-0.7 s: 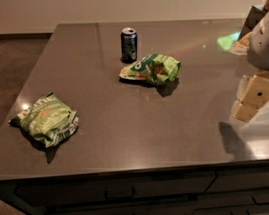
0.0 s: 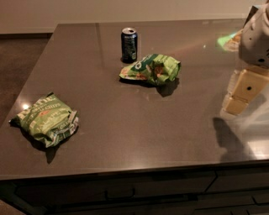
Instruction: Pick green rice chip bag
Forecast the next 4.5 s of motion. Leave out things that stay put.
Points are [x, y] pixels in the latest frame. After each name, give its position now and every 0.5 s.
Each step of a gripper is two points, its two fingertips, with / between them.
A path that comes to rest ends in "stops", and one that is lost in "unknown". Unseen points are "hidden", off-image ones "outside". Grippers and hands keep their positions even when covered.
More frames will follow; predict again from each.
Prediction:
green rice chip bag: [151, 70] [151, 70] [151, 70] [151, 70] [151, 70] [152, 70] [153, 68] [149, 59] [146, 49] [143, 43]
robot gripper: [227, 117]/[225, 104] [199, 98]/[198, 87] [177, 87]/[177, 76] [160, 81]/[161, 70] [153, 80]/[155, 68] [151, 77]/[153, 68] [154, 74]/[155, 71] [154, 63]/[154, 60] [154, 53]/[154, 48] [154, 45]/[153, 41]

